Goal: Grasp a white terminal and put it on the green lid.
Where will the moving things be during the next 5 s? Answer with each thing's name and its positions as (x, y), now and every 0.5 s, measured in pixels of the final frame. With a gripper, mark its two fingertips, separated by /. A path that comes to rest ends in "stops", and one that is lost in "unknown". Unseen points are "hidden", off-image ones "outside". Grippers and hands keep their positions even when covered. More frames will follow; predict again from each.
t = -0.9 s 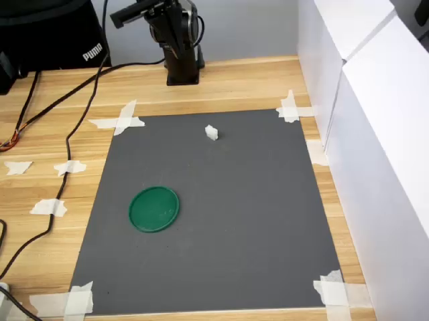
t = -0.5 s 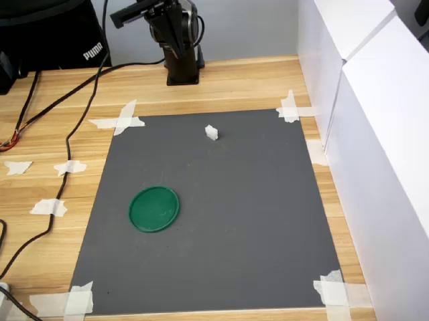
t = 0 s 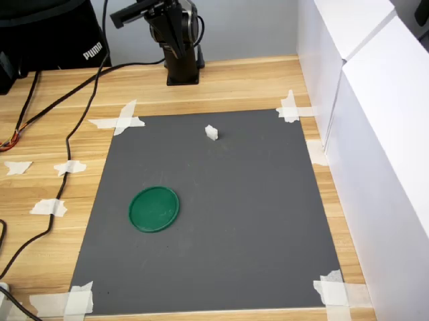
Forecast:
gripper: (180, 58)/(180, 58) (180, 58)/(180, 58) (182, 57)/(182, 57) (176, 69)/(176, 69) (170, 84)/(167, 87) (214, 84)/(196, 105) (229, 90)/(208, 110) (224, 107)/(203, 126) (222, 120)/(201, 139) (221, 123)/(201, 142) (215, 130)/(208, 136)

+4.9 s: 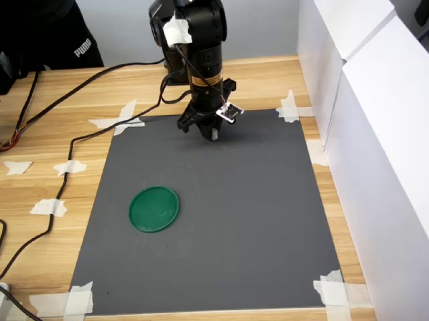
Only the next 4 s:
white terminal block: (212, 133) (189, 149) (167, 165) (145, 181) (145, 186) (145, 190) stops
gripper: (217, 128)/(206, 138) (219, 126)/(215, 130) (176, 149)/(170, 152) (149, 177)/(143, 180) (150, 192)/(144, 195) (164, 190)/(135, 204) (156, 164)/(121, 174) (150, 120)/(141, 121) (140, 70)/(140, 70)

